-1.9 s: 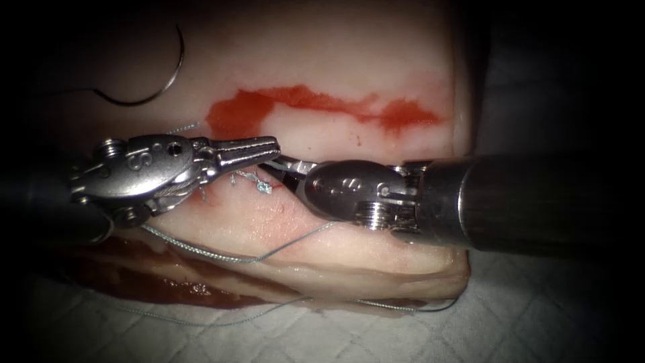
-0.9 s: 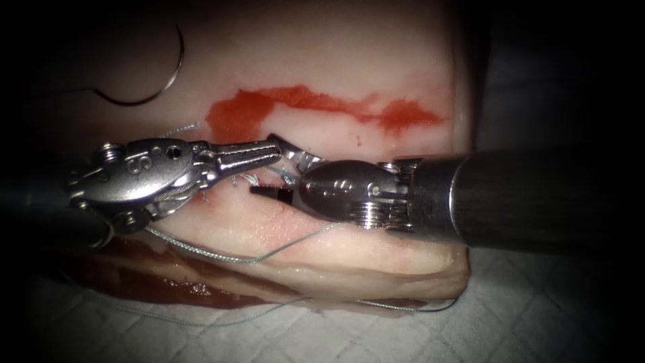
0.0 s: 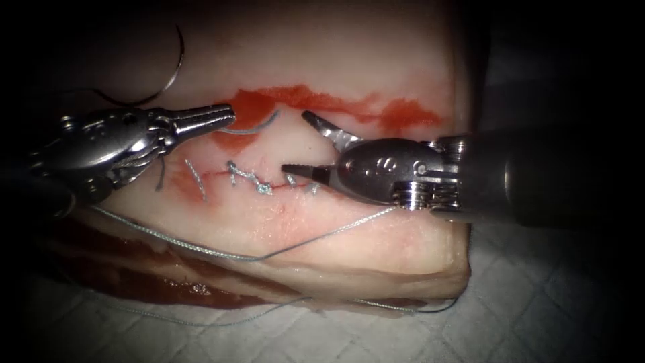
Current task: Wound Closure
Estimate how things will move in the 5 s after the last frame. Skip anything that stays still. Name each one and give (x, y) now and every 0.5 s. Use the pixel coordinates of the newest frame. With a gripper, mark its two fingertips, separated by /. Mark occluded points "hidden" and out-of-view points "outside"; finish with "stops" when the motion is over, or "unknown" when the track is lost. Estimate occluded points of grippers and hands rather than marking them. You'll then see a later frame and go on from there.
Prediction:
curved suture needle: (154, 78) (154, 78) (154, 78) (154, 78) (154, 78) (155, 78) (158, 80) (167, 82) (211, 134) (265, 213) (286, 229)
long blue-green suture thread: (212, 254) (212, 254) (212, 254) (212, 254) (212, 254) (212, 254) (213, 254) (220, 253) (232, 247) (239, 238) (244, 230)
short suture offcut: (250, 128) (147, 74) (131, 103) (157, 143) (155, 153) stops
pale suture offcut: hidden (158, 141) (158, 141) (169, 158) stops
left gripper: (231, 109)/(234, 118) (130, 58)/(133, 66) (113, 98)/(124, 106) (142, 151)/(142, 165) (105, 92)/(123, 142) (157, 80)/(165, 100) (171, 77)/(185, 103) (178, 88)/(183, 100) (224, 136)/(223, 149) (287, 222)/(283, 235) (312, 255)/(308, 267)
right gripper: (304, 114)/(282, 168) (422, 59)/(388, 117) (405, 64)/(370, 119) (406, 64)/(370, 119) (401, 68)/(365, 122) (397, 69)/(361, 124) (395, 70)/(358, 125) (397, 68)/(360, 123) (398, 82)/(374, 140) (370, 121)/(364, 181) (322, 152)/(321, 203)

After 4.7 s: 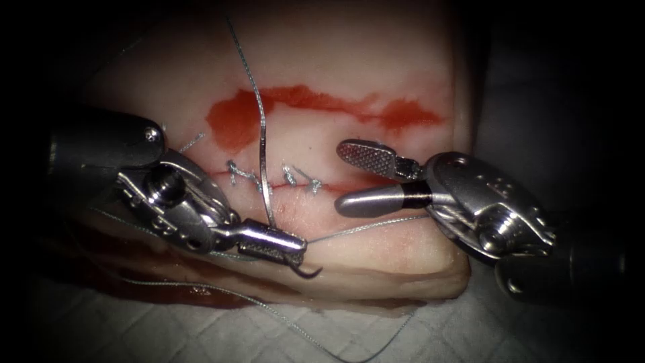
curved suture needle: (279, 224) (290, 233) (301, 242) (303, 245) (359, 192) (414, 147) (433, 144) (452, 141) (440, 115) (429, 94) (429, 88)
long blue-green suture thread: (242, 233) (246, 229) (249, 225) (251, 223) (273, 214) (293, 205) (301, 201) (309, 196) (318, 192) (324, 190) (324, 190)
left gripper: (305, 246)/(301, 258) (316, 260)/(312, 272) (326, 275)/(322, 287) (333, 271)/(325, 296) (263, 166)/(265, 255) (213, 96)/(224, 223) (233, 127)/(243, 227) (253, 158)/(261, 231) (231, 150)/(239, 201) (200, 120)/(208, 161) (218, 125)/(224, 156)
right gripper: (339, 149)/(337, 206) (310, 154)/(310, 202) (282, 159)/(284, 197) (267, 170)/(268, 189) (345, 119)/(341, 132) (418, 74)/(411, 87) (439, 73)/(431, 84) (460, 72)/(452, 82) (471, 62)/(458, 68) (478, 50)/(461, 56) (480, 42)/(459, 51)

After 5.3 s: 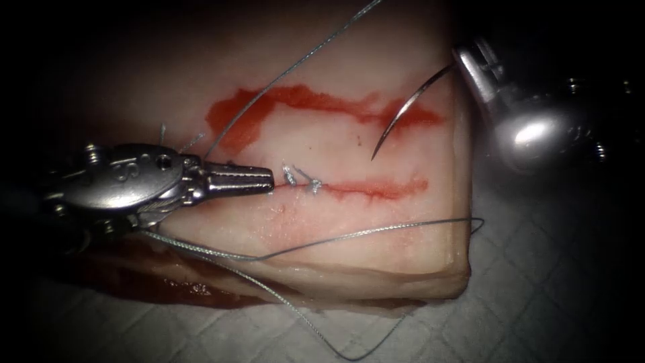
curved suture needle: (428, 86) (423, 85) (422, 86) (420, 88) (420, 90) (418, 98) (390, 122) (381, 135) (365, 145) (358, 151) (358, 153)
long blue-green suture thread: (324, 190) (321, 190) (321, 190) (321, 190) (321, 190) (317, 195) (304, 199) (294, 202) (283, 204) (277, 207) (275, 208)
left gripper: (272, 175)/(272, 187) (317, 174)/(319, 183) (332, 189)/(334, 197) (347, 204)/(348, 212) (358, 218)/(359, 226) (355, 226)/(356, 234) stops
right gripper: (478, 40)/(456, 49) (468, 41)/(447, 49) (464, 43)/(445, 51) (461, 44)/(442, 52) (458, 48)/(440, 55) (447, 60)/(430, 67) (407, 77)/(393, 89) (393, 88)/(382, 104) (368, 102)/(359, 118) (357, 110)/(349, 123) (357, 112)/(349, 125)

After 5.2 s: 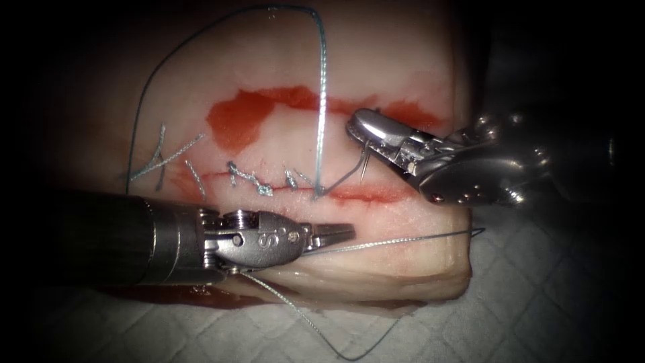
curved suture needle: (358, 154) (357, 161) (352, 171) (352, 170) (352, 169) (352, 167) (352, 168) (353, 172) (356, 176) (362, 180) (365, 183)
long blue-green suture thread: (274, 209) (271, 211) (268, 214) (268, 212) (268, 211) (268, 210) (271, 210) (273, 207) (277, 203) (287, 201) (295, 199)
left gripper: (353, 228)/(354, 236) (353, 226)/(354, 235) (349, 224)/(351, 232) (349, 223)/(351, 231) (349, 222)/(351, 230) (349, 221)/(351, 229) (352, 229)/(354, 237) (352, 231)/(354, 240) (350, 230)/(352, 239) (348, 206)/(332, 257) (352, 198)/(330, 259)
right gripper: (356, 113)/(348, 126) (353, 119)/(345, 133) (345, 131)/(340, 144) (344, 129)/(339, 143) (344, 128)/(338, 141) (344, 126)/(338, 140) (346, 122)/(339, 137) (351, 117)/(343, 133) (352, 117)/(344, 133) (370, 117)/(360, 131) (379, 120)/(369, 132)

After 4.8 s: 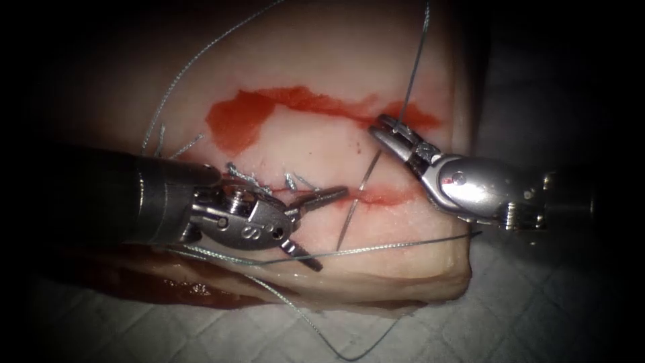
curved suture needle: (366, 182) (364, 186) (356, 188) (344, 186) (338, 185) (336, 185) (336, 185) (339, 187) stops
long blue-green suture thread: (293, 200) (297, 199) (290, 200) (276, 201) (276, 198) (284, 199) (290, 200) (291, 201) stops
left gripper: (347, 191)/(319, 268) (361, 209)/(347, 246) (367, 217)/(363, 232) (358, 208)/(358, 225) (345, 194)/(345, 212) (344, 198)/(343, 214) (344, 202)/(342, 216) stops
right gripper: (381, 117)/(370, 130) (375, 125)/(367, 136) (384, 127)/(364, 151) (397, 133)/(364, 175) (387, 156)/(366, 189) (391, 161)/(377, 187) (394, 167)/(385, 189) (389, 183)/(382, 199) (384, 199)/(380, 210) (384, 193)/(379, 204) (385, 183)/(380, 195)

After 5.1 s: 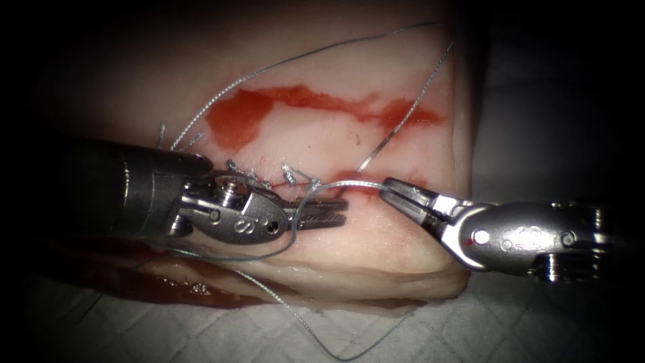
curved suture needle: (342, 189) (327, 191) (311, 194) (304, 191) (327, 165) (351, 138) (364, 154) (373, 163) (383, 163) (392, 149) (401, 146)
long blue-green suture thread: (287, 205) (286, 216) (285, 228) (285, 239) (289, 247) (292, 255) (293, 255) (295, 256) stops
left gripper: (348, 205)/(345, 219) (339, 201)/(337, 212) (331, 197)/(330, 206) (324, 196)/(324, 203) (322, 203)/(321, 215) (319, 211)/(317, 227) (328, 230)/(326, 245) (336, 231)/(334, 249) (340, 224)/(338, 244) (337, 214)/(335, 228) (334, 204)/(333, 212)
right gripper: (385, 180)/(380, 193) (404, 154)/(386, 181) (422, 128)/(391, 169) (432, 114)/(393, 164) (405, 149)/(375, 187) (379, 185)/(357, 211) (367, 171)/(348, 194) (363, 158)/(352, 171) (374, 144)/(368, 152) (409, 116)/(401, 129) (433, 101)/(425, 119)

